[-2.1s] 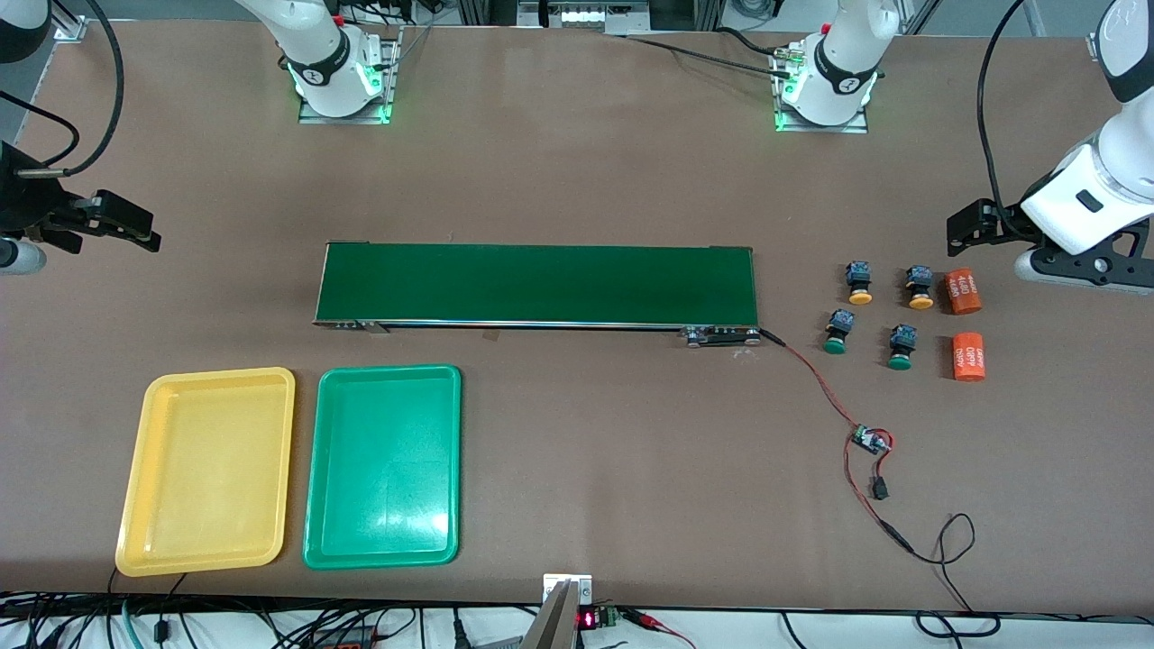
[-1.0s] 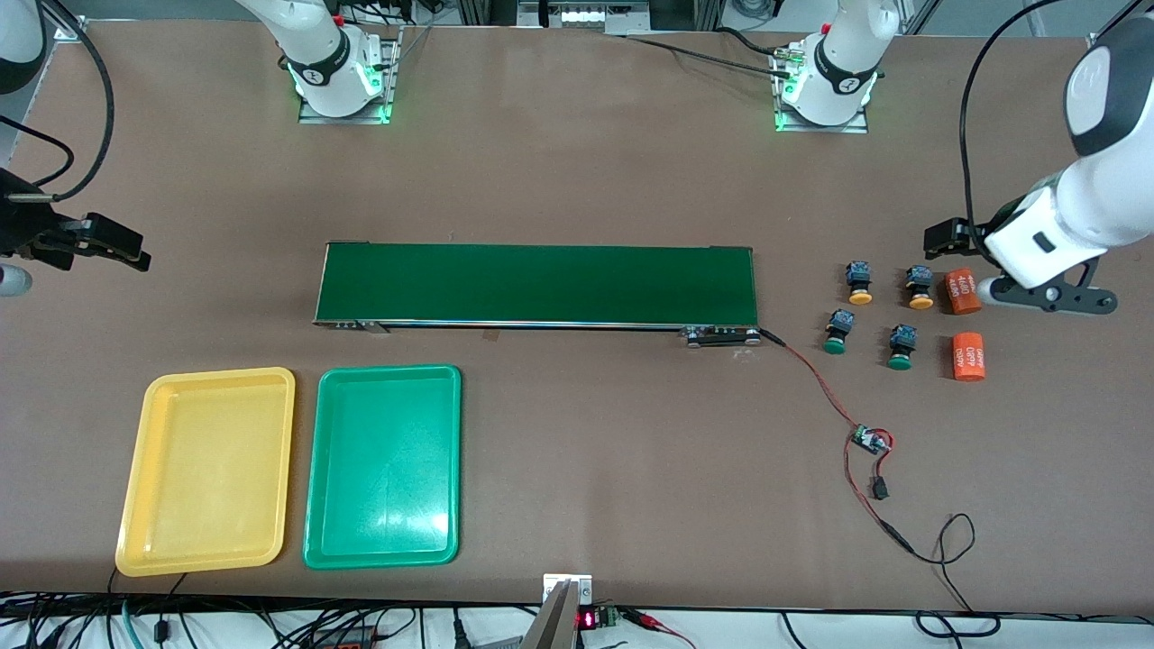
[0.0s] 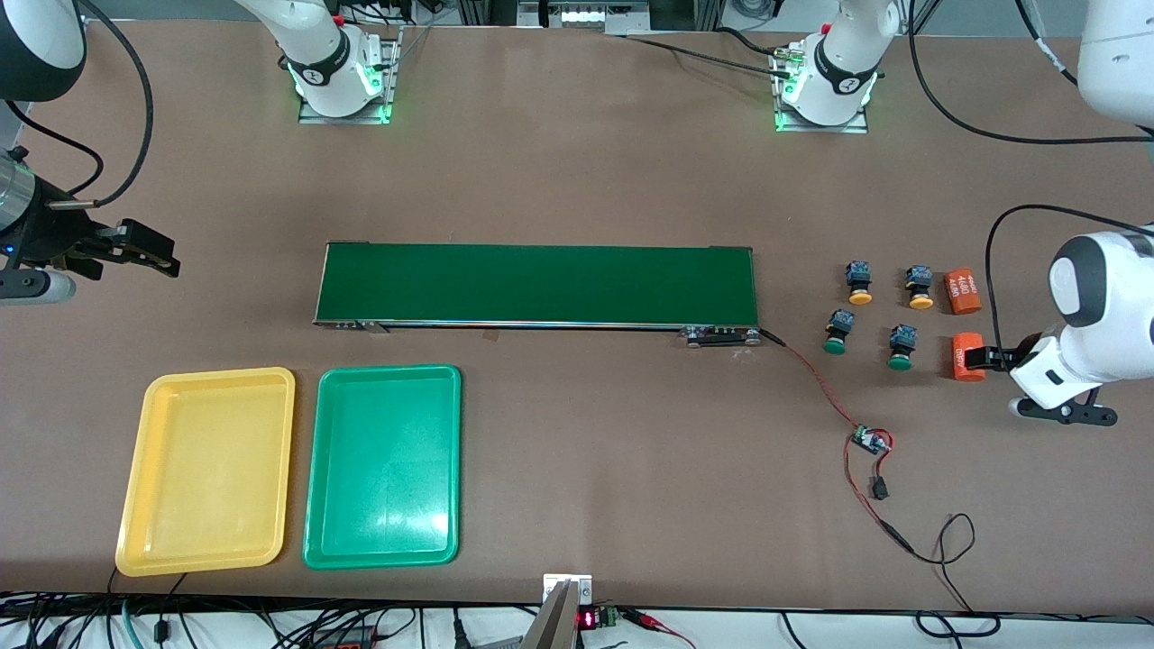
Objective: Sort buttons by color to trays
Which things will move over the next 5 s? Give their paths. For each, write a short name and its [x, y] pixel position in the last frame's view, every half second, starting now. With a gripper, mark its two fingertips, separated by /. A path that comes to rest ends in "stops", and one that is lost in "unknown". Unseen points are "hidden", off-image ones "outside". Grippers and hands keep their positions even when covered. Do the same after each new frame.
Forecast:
orange cylinder: [968, 355] [968, 355] [967, 348] [888, 328] [776, 299] [727, 287] [703, 284] [685, 279] [674, 274] [664, 276] [655, 276]
robot's left gripper: [970, 365]/[1025, 370] [949, 366]/[995, 372] [954, 349]/[979, 355] [891, 313]/[914, 329] [766, 278]/[778, 303] [704, 269]/[707, 295] [699, 264]/[700, 300] [772, 267]/[788, 318] [875, 298]/[917, 333] [909, 327]/[955, 351] [881, 334]/[927, 347]

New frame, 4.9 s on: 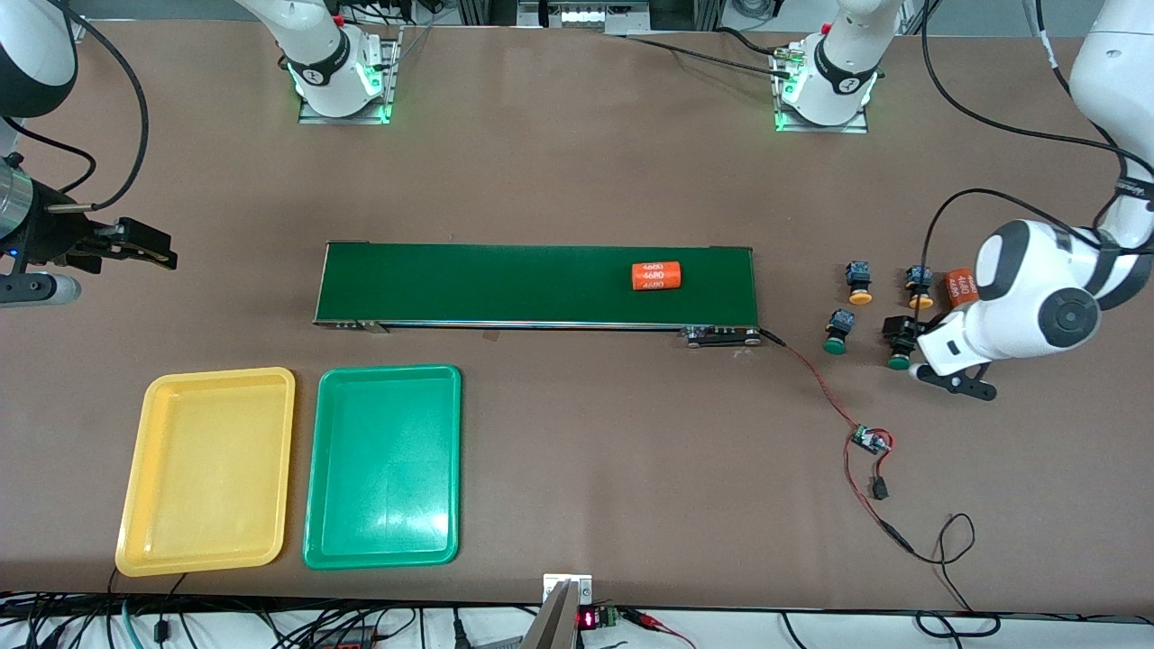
orange cylinder: [656, 276] [646, 274] [636, 274] [625, 274] [615, 274] [606, 274] [596, 274] [586, 274] [576, 274] [567, 274] [557, 274]
green push button: [902, 346] [902, 346] [901, 344] [880, 333] [810, 308] hidden [687, 281] [681, 282] [671, 283] [662, 283] [651, 283]
robot's left gripper: [886, 334]/[933, 347] [890, 334]/[925, 345] [895, 335]/[915, 341] [884, 321]/[905, 327] [779, 286]/[801, 289] [686, 267]/[707, 268] [681, 270]/[720, 272] [740, 283]/[793, 279] [818, 304]/[870, 305] [817, 316]/[865, 326] [824, 317]/[852, 323]

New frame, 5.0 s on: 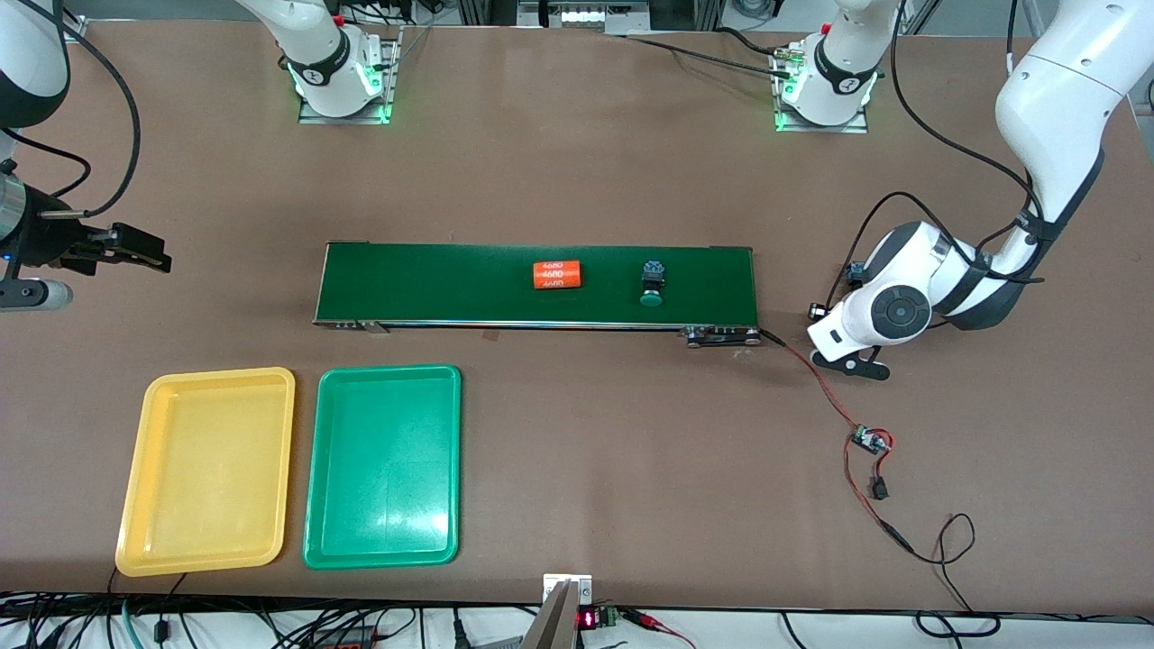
orange cylinder: [557, 274] [547, 274] [536, 274] [527, 274] [518, 274] [507, 274] [497, 274] [486, 274] [476, 274] [466, 273] [455, 273]
green push button: [651, 283] [642, 283] [632, 283] [623, 283] [613, 283] [603, 283] [592, 282] [582, 282] [571, 281] [560, 281] [549, 281]
green push button: hidden hidden hidden hidden [699, 281] [689, 281] [679, 280] [668, 280] [658, 279] [647, 279] [636, 279]
robot's left gripper: [824, 317]/[852, 323] [821, 310]/[843, 315] [738, 275]/[760, 275] [700, 270]/[722, 270] [723, 279]/[776, 278] [832, 299]/[890, 300] [902, 290]/[960, 298] [959, 282]/[1014, 286] [956, 289]/[1006, 293] [952, 295]/[979, 297] [952, 293]/[979, 299]
robot's right gripper: [97, 268]/[166, 266] [96, 268]/[165, 266] [97, 269]/[166, 267] [103, 281]/[171, 279] [106, 294]/[175, 291] [127, 310]/[195, 304] [171, 326]/[237, 318] [180, 327]/[245, 319] [183, 323]/[247, 317] [219, 315]/[280, 308] [281, 306]/[338, 297]

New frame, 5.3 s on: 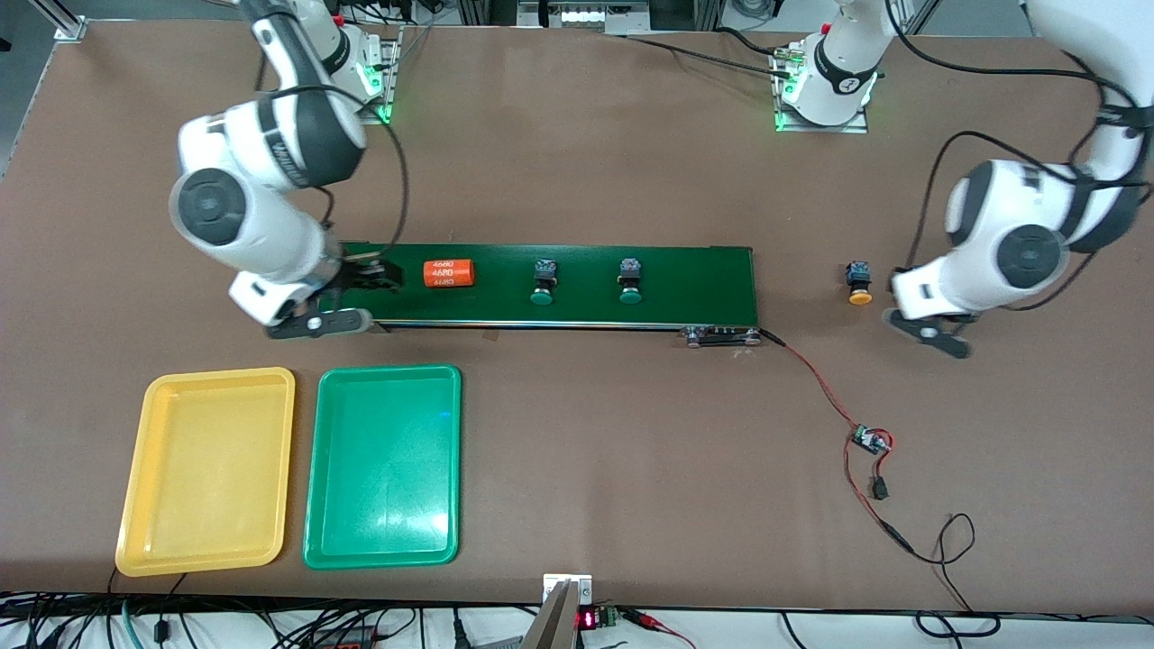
orange cylinder: [449, 272] [438, 272] [426, 272] [415, 272] [404, 272] [398, 272] hidden hidden hidden hidden hidden
orange cylinder: hidden hidden [715, 285] [685, 282] [672, 275] [662, 276] [652, 277] [641, 279] [629, 281] [619, 280] [608, 279]
green push button: [543, 281] [533, 281] [522, 281] [510, 281] [501, 281] [496, 281] hidden hidden hidden hidden [373, 415]
green push button: [629, 279] [619, 279] [608, 279] [597, 279] [586, 279] [576, 279] [564, 279] [552, 279] [541, 279] [531, 279] [519, 279]
yellow push button: [858, 283] [858, 283] [858, 283] [858, 283] [858, 283] [858, 283] [858, 283] [858, 283] [860, 283] [808, 282] [721, 281]
robot's left gripper: [899, 298]/[924, 310] [775, 279]/[792, 300] [704, 278]/[713, 302] [699, 273]/[717, 319] [802, 287]/[844, 319] [845, 274]/[893, 285] [838, 269]/[884, 275] [841, 268]/[871, 271] [856, 268]/[875, 270] [796, 263]/[817, 266] [704, 265]/[725, 267]
robot's right gripper: [335, 296]/[391, 290] [422, 269]/[473, 271] [459, 260]/[509, 262] [468, 266]/[517, 268] [472, 272]/[520, 274] [478, 275]/[511, 277] [475, 286]/[496, 288] [395, 355]/[418, 356] [357, 388]/[380, 385] [353, 409]/[374, 404] [358, 412]/[396, 403]

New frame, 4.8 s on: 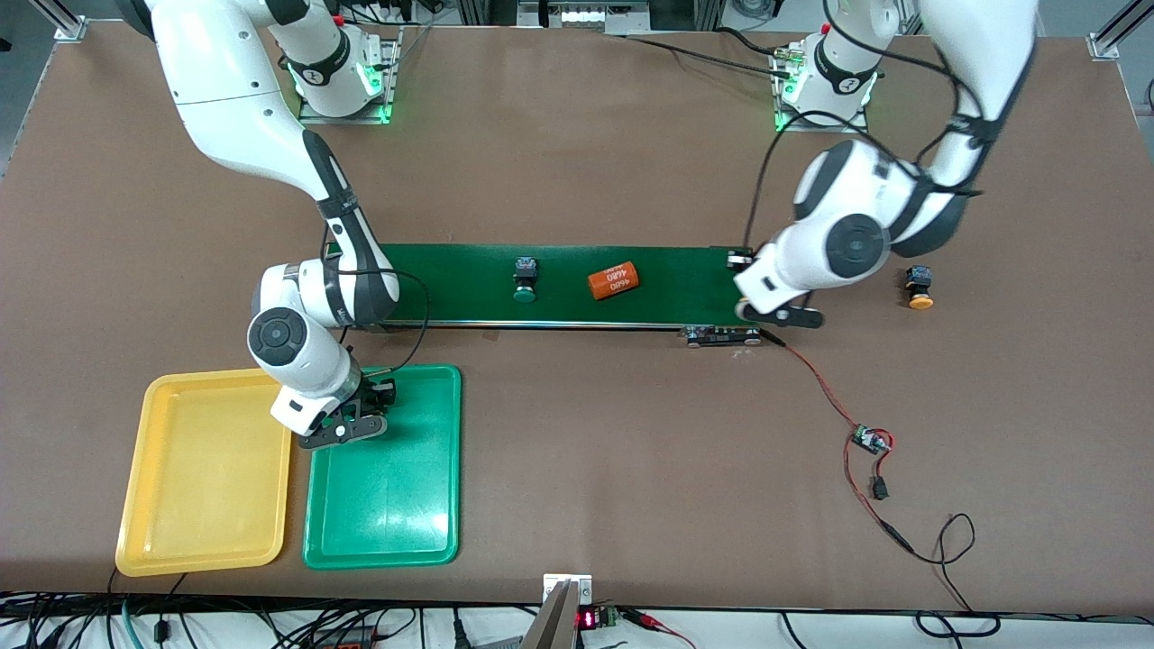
orange cylinder: hidden hidden [315, 275] [299, 294] [286, 323] stops
orange cylinder: [613, 279] [601, 279] [589, 279] [578, 279] [568, 279] [556, 279] [545, 279] [535, 279] [524, 279] [513, 279] [503, 279]
green push button: [525, 279] [512, 279] [501, 279] [490, 279] [479, 279] [468, 279] [462, 279] hidden hidden hidden [429, 419]
yellow push button: [745, 281] [703, 281] [695, 281] [685, 281] [674, 281] [662, 281] [652, 281] [641, 281] [630, 281] [619, 281] [609, 281]
yellow push button: [920, 287] [920, 287] [920, 287] hidden [920, 287] [920, 287] [906, 288] [841, 291] [748, 290] [711, 288] [704, 288]
robot's left gripper: [736, 267]/[757, 270] [697, 266]/[730, 269] [766, 272]/[817, 267] [889, 279]/[941, 279] [908, 279]/[953, 284] [904, 272]/[936, 276] [905, 275]/[925, 278] [833, 274]/[853, 280] [721, 270]/[741, 274] [706, 269]/[739, 274] [799, 273]/[856, 276]
robot's right gripper: [356, 415]/[381, 409] [365, 381]/[416, 372] [417, 310]/[469, 307] [443, 276]/[494, 275] [448, 269]/[497, 269] [449, 274]/[494, 274] [464, 282]/[484, 282] [447, 325]/[469, 326] [403, 389]/[425, 389] [414, 415]/[435, 414] [407, 421]/[444, 419]

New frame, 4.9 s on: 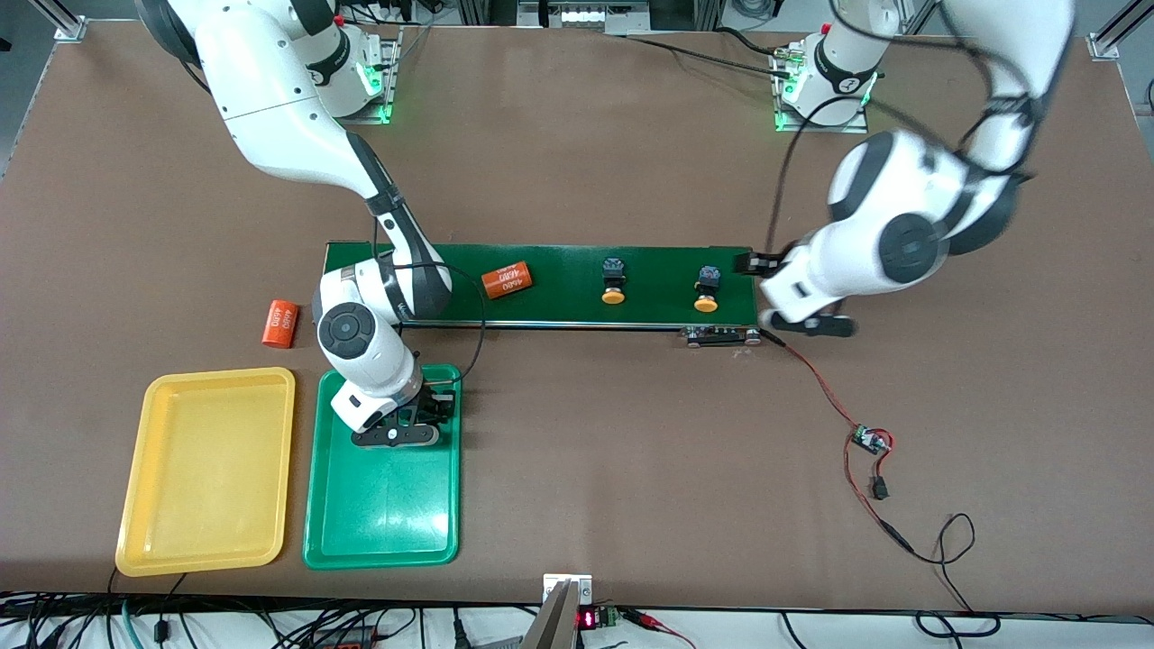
orange cylinder: [507, 279] [494, 279] [484, 279] [472, 279] [462, 279] [452, 279] [440, 279] [428, 279] [417, 279] [407, 279] [395, 279]
yellow push button: [613, 281] [601, 281] [590, 281] [580, 281] [569, 281] [558, 281] [547, 281] [534, 281] [524, 281] [513, 281] [501, 291]
yellow push button: [707, 288] [696, 288] [684, 288] [674, 288] [663, 288] [652, 288] [640, 288] [630, 288] [618, 288] [607, 288] [595, 288]
robot's left gripper: [747, 270]/[799, 275] [898, 263]/[965, 261] [937, 236]/[1013, 241] [930, 243]/[1006, 250] stops
robot's right gripper: [413, 420]/[440, 419] [387, 397]/[439, 396] [386, 344]/[440, 343] [357, 310]/[414, 310] [354, 301]/[411, 300] [350, 293]/[407, 292] [403, 275]/[456, 274] [466, 260]/[516, 264] [484, 265]/[532, 270] [488, 267]/[533, 271] [495, 286]/[516, 288]

